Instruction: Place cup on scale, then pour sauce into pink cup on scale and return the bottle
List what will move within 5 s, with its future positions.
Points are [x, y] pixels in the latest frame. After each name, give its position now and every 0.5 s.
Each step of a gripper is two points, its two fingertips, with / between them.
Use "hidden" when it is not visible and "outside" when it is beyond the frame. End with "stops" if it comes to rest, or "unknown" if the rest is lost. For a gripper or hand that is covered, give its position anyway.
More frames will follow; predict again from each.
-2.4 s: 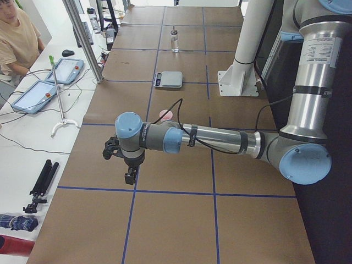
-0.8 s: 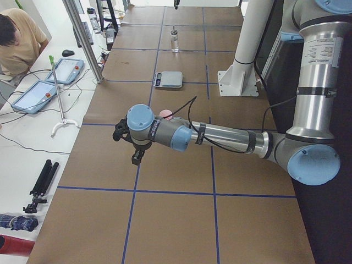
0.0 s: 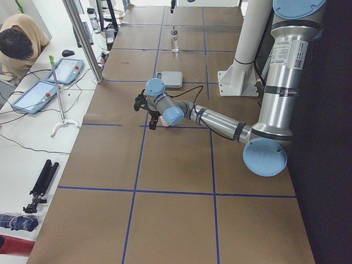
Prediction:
pink cup: [167, 118] [167, 118] [167, 118] [167, 115] [169, 99] [172, 83] [173, 73] stops
robot's left gripper: [156, 126]/[161, 113] [162, 120]/[165, 109] [163, 124]/[166, 114] [165, 125]/[168, 117] [167, 116]/[167, 115] [169, 88]/[169, 88] [175, 74]/[175, 73] stops

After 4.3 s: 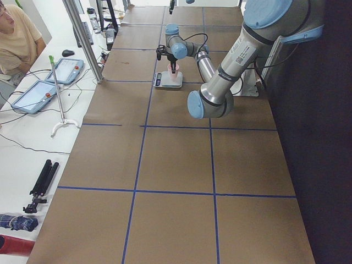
robot's left gripper: [174, 73]/[174, 73] [174, 73]/[174, 73] [173, 74]/[173, 74] [172, 75]/[172, 74] [170, 72]/[171, 67] [169, 67]/[169, 61] [167, 67]/[167, 61] stops
robot's right gripper: [172, 15]/[172, 13] [172, 15]/[172, 13] [172, 15]/[172, 13] [173, 16]/[172, 14] [173, 17]/[172, 15] [176, 24]/[175, 23] [184, 34]/[182, 34] [189, 44]/[187, 44] [188, 46]/[187, 44] [186, 45]/[185, 42] [185, 46]/[183, 41]

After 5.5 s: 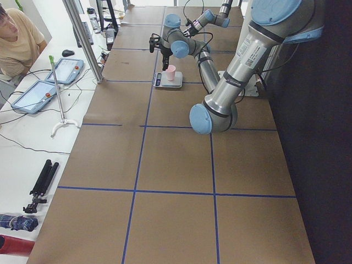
robot's left gripper: [165, 70]/[165, 63] [164, 71]/[164, 63] [164, 71]/[164, 63] [164, 71]/[164, 63] [164, 70]/[164, 62] [164, 70]/[164, 62] [164, 71]/[164, 63] [163, 71]/[163, 63] [162, 71]/[162, 63] [160, 73]/[162, 65] [155, 84]/[158, 76]
robot's right gripper: [182, 46]/[181, 40] [179, 45]/[178, 39] [178, 44]/[178, 38] [177, 44]/[176, 38] [175, 44]/[175, 38] [174, 44]/[174, 38] [173, 45]/[173, 39] [172, 45]/[172, 41] [168, 42]/[168, 38] [163, 43]/[164, 37] [164, 47]/[164, 39]

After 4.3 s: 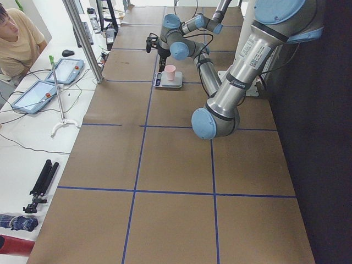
robot's left gripper: [161, 72]/[161, 63] [157, 80]/[160, 72] [153, 87]/[157, 79] stops
robot's right gripper: [165, 43]/[165, 37] [163, 45]/[163, 38] [166, 49]/[166, 40] [166, 51]/[165, 42] [165, 51]/[164, 42] [165, 50]/[164, 42] [164, 50]/[163, 41] [163, 51]/[162, 42] [163, 53]/[162, 44] stops

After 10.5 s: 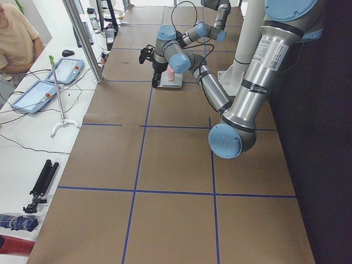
robot's right gripper: [165, 56]/[164, 49] [166, 50]/[166, 45] [170, 47]/[170, 43] [169, 44]/[170, 40] [170, 46]/[171, 42] [171, 46]/[172, 42] [171, 46]/[172, 42] [171, 47]/[172, 42] [171, 47]/[172, 43] [173, 48]/[174, 42] [177, 47]/[178, 41]

